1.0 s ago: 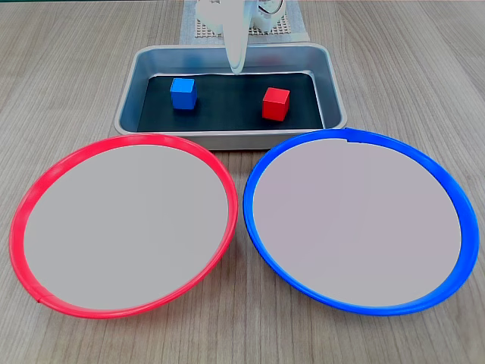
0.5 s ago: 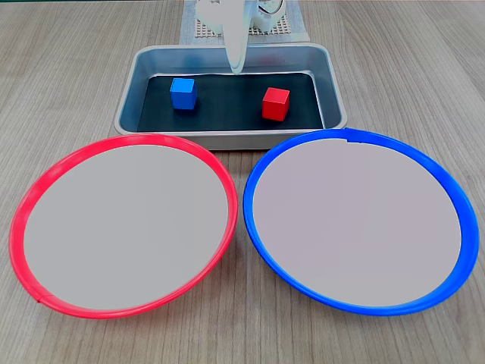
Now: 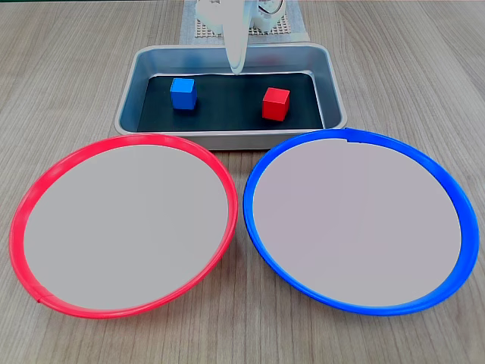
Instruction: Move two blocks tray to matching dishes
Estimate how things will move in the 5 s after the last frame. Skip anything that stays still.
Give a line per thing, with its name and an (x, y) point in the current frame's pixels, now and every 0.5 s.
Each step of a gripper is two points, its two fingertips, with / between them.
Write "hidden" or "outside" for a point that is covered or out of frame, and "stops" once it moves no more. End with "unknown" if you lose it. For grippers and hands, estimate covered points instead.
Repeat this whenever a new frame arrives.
red block: (276, 104) (276, 104) (276, 104) (272, 103) (271, 75) (164, 175) (138, 245) stops
blue block: (183, 93) (183, 93) (183, 93) (183, 93) (183, 93) (183, 93) (183, 93) (183, 93) (183, 93) (206, 82) (328, 206)
white robot gripper: (236, 73)/(238, 74) (243, 78)/(265, 82) (250, 84)/(293, 91) (257, 107)/(285, 111) (252, 79)/(286, 84) (133, 158)/(178, 168) (113, 155)/(159, 163) (152, 42)/(173, 44) (161, 91)/(204, 94) (189, 86)/(221, 92) (307, 164)/(349, 177)

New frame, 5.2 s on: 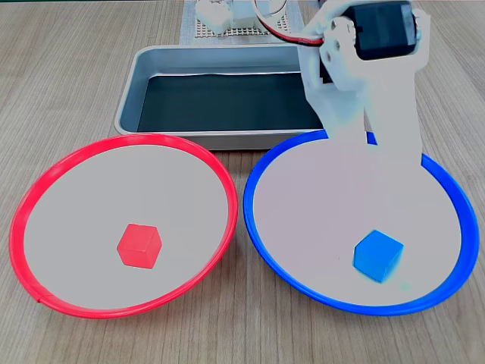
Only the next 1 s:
blue block: (377, 256) (317, 231) (317, 231)
white robot gripper: (355, 196)/(400, 211) (310, 71)/(315, 73) (239, 64)/(242, 64)

